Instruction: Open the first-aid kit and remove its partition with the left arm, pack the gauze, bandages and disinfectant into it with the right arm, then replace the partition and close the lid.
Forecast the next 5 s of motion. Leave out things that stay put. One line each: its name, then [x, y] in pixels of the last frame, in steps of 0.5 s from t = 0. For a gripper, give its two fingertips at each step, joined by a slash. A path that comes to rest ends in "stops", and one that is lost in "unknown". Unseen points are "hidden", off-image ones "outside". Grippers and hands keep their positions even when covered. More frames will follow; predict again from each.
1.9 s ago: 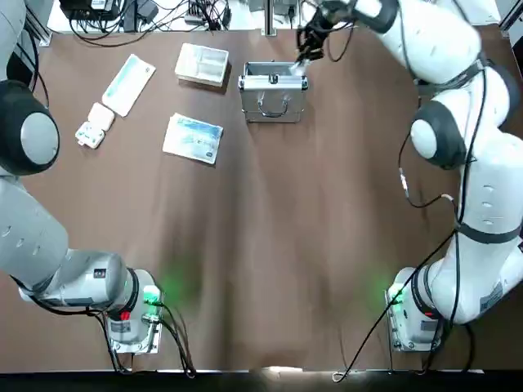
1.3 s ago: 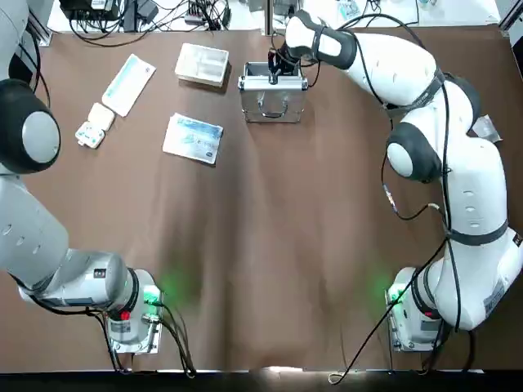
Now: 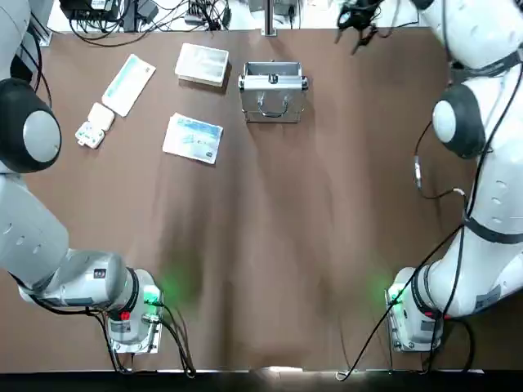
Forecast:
small flat white packet: hidden hidden hidden [485, 132] [486, 132] [486, 132] [486, 132] [475, 127] [434, 102] [376, 72] [319, 65]
right gripper: [336, 43]/[353, 54] [388, 73]/[405, 82] [440, 103]/[457, 110] [482, 127]/[498, 134] [484, 131]/[495, 136] [485, 135]/[493, 138] [486, 137]/[490, 138] [476, 131]/[479, 133] [435, 104]/[438, 106] [376, 74]/[380, 76] [319, 70]/[322, 72]

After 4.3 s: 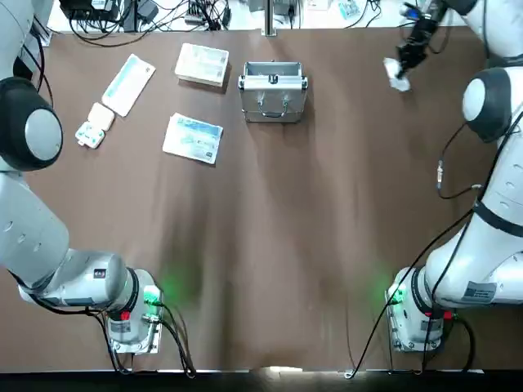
small flat white packet: [396, 74] [336, 67] [285, 63] [266, 74] [266, 76] hidden hidden hidden hidden hidden hidden
left gripper: outside outside outside outside outside outside [175, 44]/[195, 43] [182, 59]/[201, 59] [186, 67]/[204, 68] [195, 68]/[203, 69] [197, 67]/[201, 68]
right gripper: [397, 77]/[400, 78] [336, 70]/[339, 72] [286, 70]/[289, 72] [268, 80]/[272, 82] [268, 81]/[273, 83] [266, 81]/[278, 84] [264, 73]/[283, 79] [277, 62]/[299, 71] [337, 24]/[357, 33] [388, 4]/[407, 15] [406, 7]/[433, 15]

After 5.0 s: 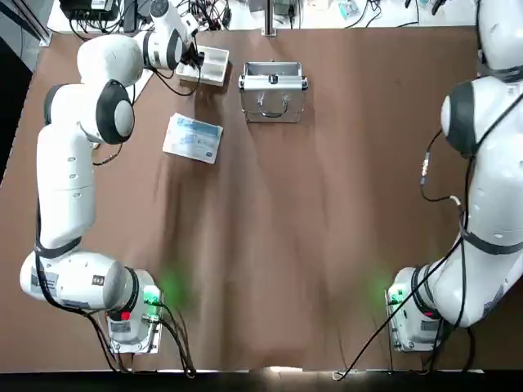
white partition tray: [203, 65] [204, 61] [196, 44] [210, 34] [232, 40] [251, 48] [263, 52] [269, 58] [272, 62] [273, 65] [274, 68]
left gripper: [197, 67]/[201, 68] [197, 65]/[201, 65] [188, 50]/[192, 51] [201, 38]/[205, 38] [223, 44]/[227, 44] [242, 52]/[246, 52] [253, 57]/[257, 57] [259, 64]/[263, 64] [262, 69]/[266, 69] [264, 72]/[268, 72] [265, 75]/[269, 75]
right gripper: [406, 7]/[433, 15] [423, 6]/[451, 11] [443, 5]/[473, 11] outside outside outside outside outside outside outside outside

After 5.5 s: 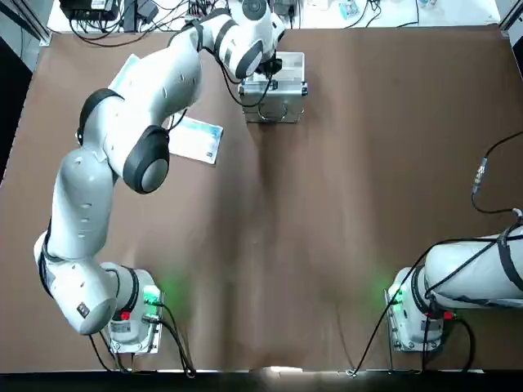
left gripper: [267, 78]/[271, 78] [267, 78]/[271, 78] [267, 79]/[271, 79] [266, 79]/[270, 79] [266, 81]/[270, 81] [263, 83]/[273, 83] [260, 73]/[274, 72] [253, 56]/[269, 55] [243, 61]/[258, 60] [246, 80]/[255, 79] [256, 100]/[260, 100]

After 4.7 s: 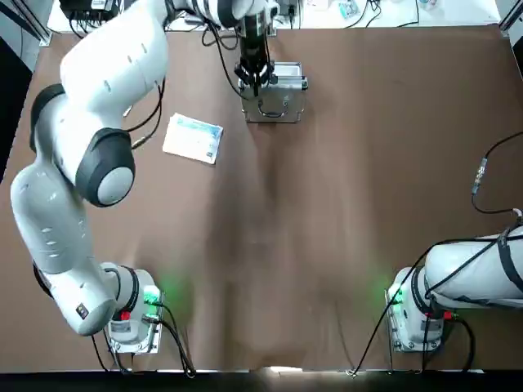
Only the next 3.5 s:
left gripper: [254, 96]/[258, 96] [256, 95]/[260, 95] [252, 64]/[257, 64] [240, 44]/[248, 43] outside outside outside outside

